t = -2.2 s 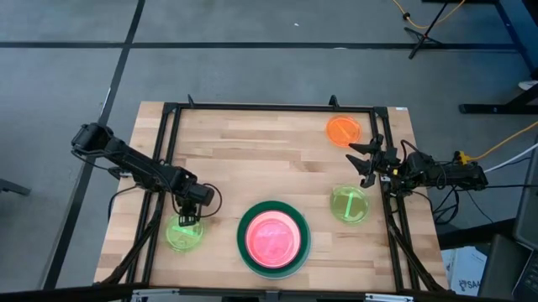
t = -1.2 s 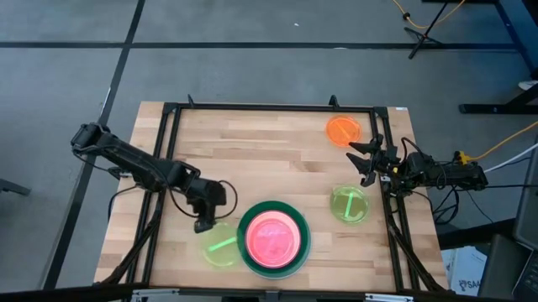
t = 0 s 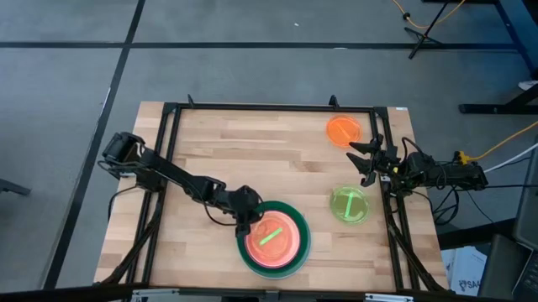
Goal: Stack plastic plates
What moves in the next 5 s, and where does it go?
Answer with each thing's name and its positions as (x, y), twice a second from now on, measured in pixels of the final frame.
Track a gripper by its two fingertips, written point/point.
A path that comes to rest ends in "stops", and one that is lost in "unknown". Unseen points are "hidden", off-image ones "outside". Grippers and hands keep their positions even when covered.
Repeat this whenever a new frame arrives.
translucent orange plate: (344, 131) (344, 131) (344, 131) (344, 130) (343, 129) (342, 128) (342, 127) (333, 127) (314, 135) (300, 150) (289, 167)
robot's left gripper: (261, 218)/(261, 219) (263, 214)/(262, 221) (261, 204)/(258, 212) (253, 181)/(252, 189) (253, 181)/(252, 189) (254, 174)/(253, 182) (254, 177)/(253, 185) (246, 166)/(245, 174) (245, 171)/(244, 178) stops
robot's right gripper: (347, 153)/(350, 144) (342, 156)/(345, 147) (329, 155)/(334, 146) (328, 144)/(335, 138) (327, 139)/(334, 134) (329, 139)/(332, 136) (330, 137)/(330, 137) (325, 137)/(325, 137) (307, 150)/(307, 150) (294, 156)/(294, 156) (292, 159)/(292, 159)

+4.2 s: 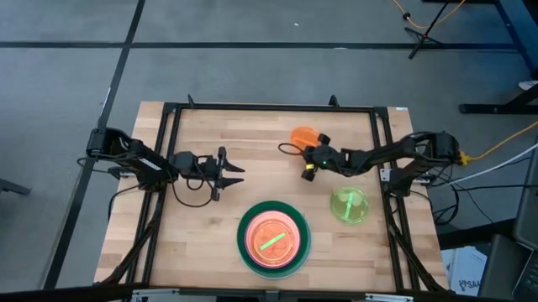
translucent orange plate: (306, 139) (296, 157) (285, 174) (275, 192) (274, 207) (273, 222) (273, 232) (274, 236) stops
robot's right gripper: (301, 153)/(301, 153) (297, 154)/(297, 154) (285, 168)/(285, 168) (281, 206)/(281, 206) (286, 229)/(286, 229) (287, 233)/(287, 233) (287, 238)/(287, 238) (283, 243)/(283, 243) (282, 241)/(282, 241) (284, 243)/(280, 235) (301, 218)/(300, 210)

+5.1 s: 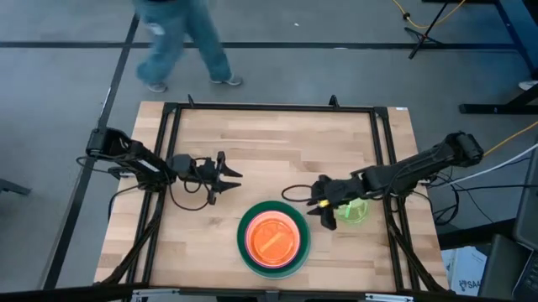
translucent green plate with tape: (349, 205) (349, 205) (349, 205) (349, 205) (321, 214) (292, 223) (273, 239) (274, 235) stops
robot's left gripper: (243, 177)/(241, 184) (244, 175)/(243, 183) (245, 173)/(244, 181) (246, 172)/(245, 180) (246, 173)/(245, 181) (245, 182)/(244, 189) (244, 189)/(242, 197) (243, 194)/(241, 202) (243, 192)/(241, 200) (241, 188)/(239, 196) (224, 174)/(224, 181)
robot's right gripper: (307, 213)/(307, 205) (337, 206)/(341, 200) (336, 218)/(339, 211) (333, 217)/(337, 211) (333, 212)/(333, 211) (303, 221)/(303, 221) (285, 254)/(285, 254) (284, 252)/(283, 245) (294, 235)/(293, 224) (303, 209)/(303, 199) (307, 192)/(307, 183)

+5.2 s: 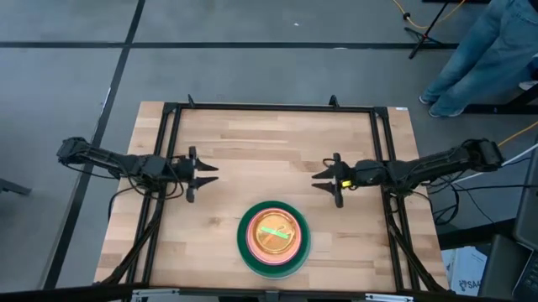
robot's left gripper: (219, 170)/(219, 178) (213, 169)/(213, 173) stops
robot's right gripper: (312, 184)/(312, 178) (327, 173)/(327, 172) (334, 171)/(334, 171) stops

